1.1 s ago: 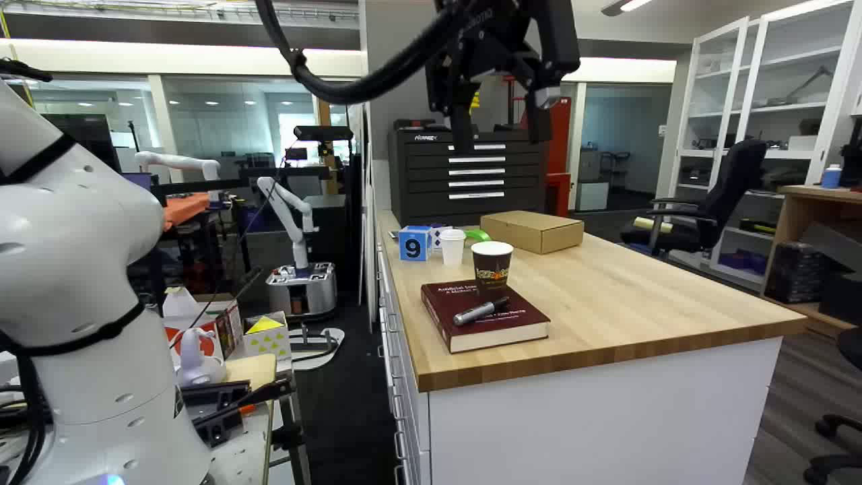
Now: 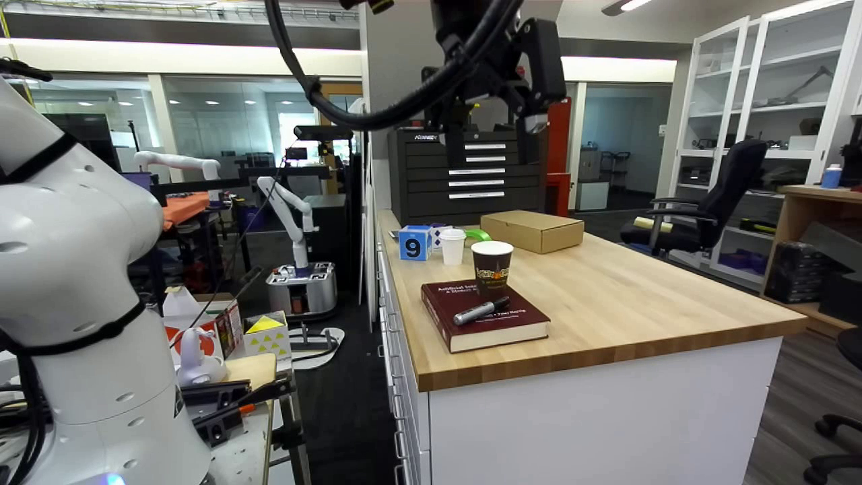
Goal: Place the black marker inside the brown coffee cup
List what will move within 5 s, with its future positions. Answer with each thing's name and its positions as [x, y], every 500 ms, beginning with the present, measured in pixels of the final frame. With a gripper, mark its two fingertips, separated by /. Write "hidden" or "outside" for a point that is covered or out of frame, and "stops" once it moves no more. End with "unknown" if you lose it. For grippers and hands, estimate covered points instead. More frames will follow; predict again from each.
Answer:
black and gray marker: [481, 311] [481, 311] [481, 311] [481, 311] [481, 311] [481, 311] [481, 311] [482, 310] [485, 307] [487, 304] [493, 287]
gripper: [526, 165]/[460, 170] [506, 208]/[452, 205] [487, 227]/[451, 219] [477, 232]/[445, 224] [478, 244]/[445, 236] [473, 275]/[441, 264] [473, 297]/[441, 284] [471, 319]/[440, 304] [472, 321]/[454, 313] [472, 319]/[464, 316] [491, 301]/[481, 299]

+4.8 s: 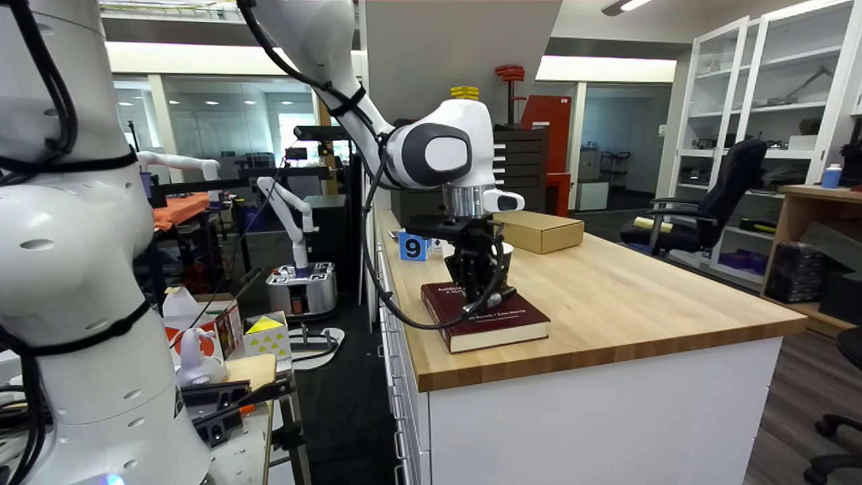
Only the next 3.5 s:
black and gray marker: [489, 302] [498, 264] [499, 230] [490, 213] [489, 219] [488, 224] [489, 239] [492, 259]
gripper: [483, 312]/[474, 309] [495, 279]/[485, 279] [497, 231]/[486, 233] [491, 213]/[479, 216] [494, 226]/[482, 229] [493, 219]/[482, 222] [496, 228]/[484, 231] [504, 234]/[484, 239]

